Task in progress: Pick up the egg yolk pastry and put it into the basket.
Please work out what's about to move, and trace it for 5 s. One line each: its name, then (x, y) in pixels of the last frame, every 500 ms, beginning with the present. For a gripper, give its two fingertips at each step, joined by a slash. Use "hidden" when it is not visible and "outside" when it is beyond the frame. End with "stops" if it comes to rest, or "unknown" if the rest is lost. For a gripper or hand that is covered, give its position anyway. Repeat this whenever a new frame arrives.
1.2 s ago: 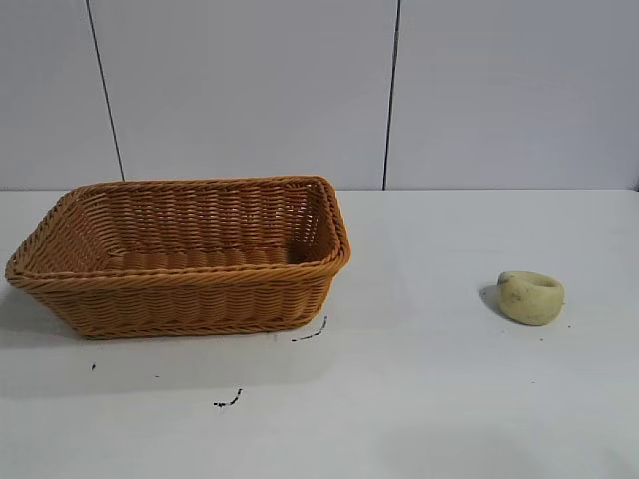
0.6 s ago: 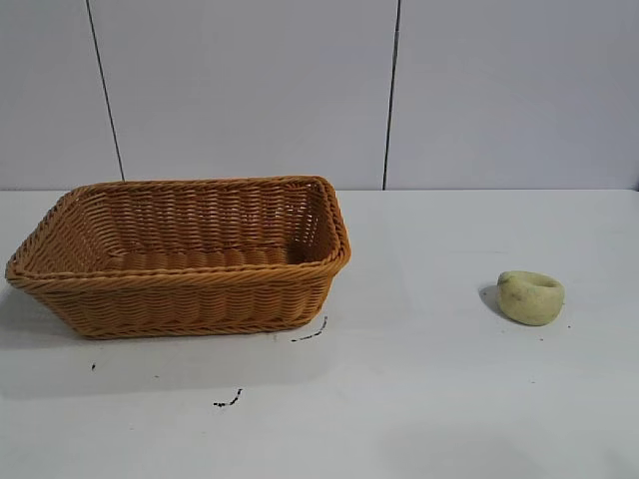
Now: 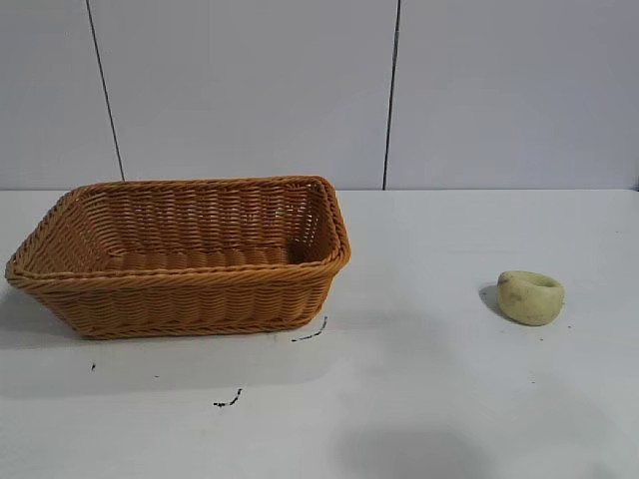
pale yellow egg yolk pastry: (530, 297) (530, 297) (530, 297) (530, 297) (530, 297) (529, 296) (519, 228) (446, 114) (318, 129) (206, 219) (205, 237)
black robot gripper: outside outside (542, 207)/(635, 202) (498, 245)/(592, 240) (484, 302)/(573, 296) (511, 309)/(550, 293) (508, 242)/(538, 223) (435, 128)/(467, 109) (308, 143)/(337, 124) (200, 231)/(226, 212) (237, 180)/(292, 165)

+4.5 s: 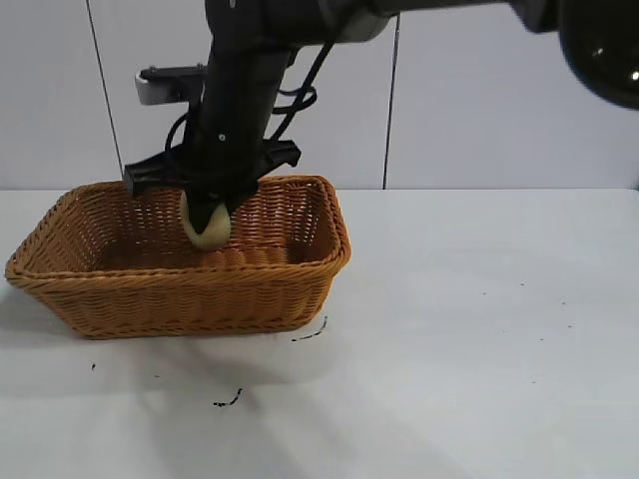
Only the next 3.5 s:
pale yellow egg yolk pastry: (206, 219) (205, 236) (204, 253) stops
black robot gripper: (199, 234)/(224, 214) (235, 182)/(289, 167) (272, 131)/(354, 120) (388, 110)/(479, 107) (505, 90)/(603, 95) outside outside outside

